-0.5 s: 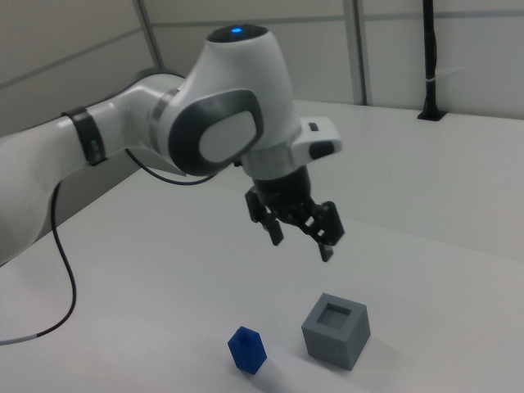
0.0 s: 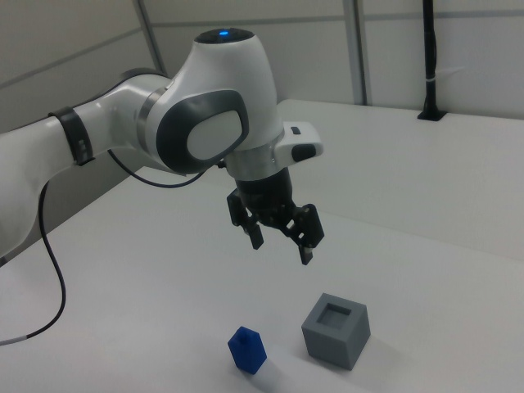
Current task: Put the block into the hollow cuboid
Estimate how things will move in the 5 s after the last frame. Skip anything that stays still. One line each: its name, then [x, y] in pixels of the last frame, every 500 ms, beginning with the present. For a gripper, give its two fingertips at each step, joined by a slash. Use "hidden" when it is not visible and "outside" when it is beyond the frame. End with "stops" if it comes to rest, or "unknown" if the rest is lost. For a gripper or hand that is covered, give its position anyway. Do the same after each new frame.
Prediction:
blue block: [247, 350] [247, 350] [247, 350] [247, 350] [247, 350] [247, 350] [247, 350] [267, 315] [286, 279] [309, 284] [325, 296]
gripper: [306, 260]/[262, 247] [264, 277]/[220, 266] [243, 301]/[201, 292] [249, 321]/[208, 312] [256, 334]/[216, 325] [260, 341]/[219, 333] [261, 351]/[229, 345] [263, 337]/[241, 333] [288, 280]/[266, 276] [320, 285]/[297, 280] [334, 299]/[310, 293]

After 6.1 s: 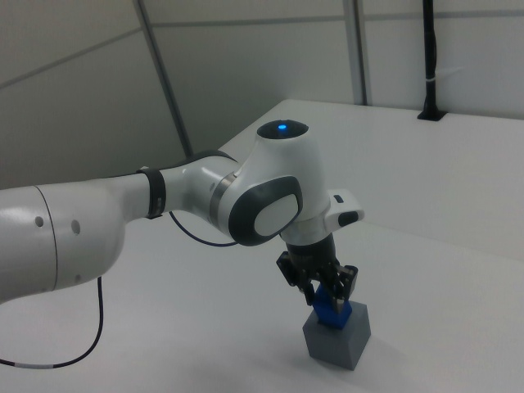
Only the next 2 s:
gripper: [338, 309]/[314, 303] [338, 314]/[314, 308] [347, 309]/[304, 297] [341, 289]/[298, 275] [322, 266]/[280, 252]

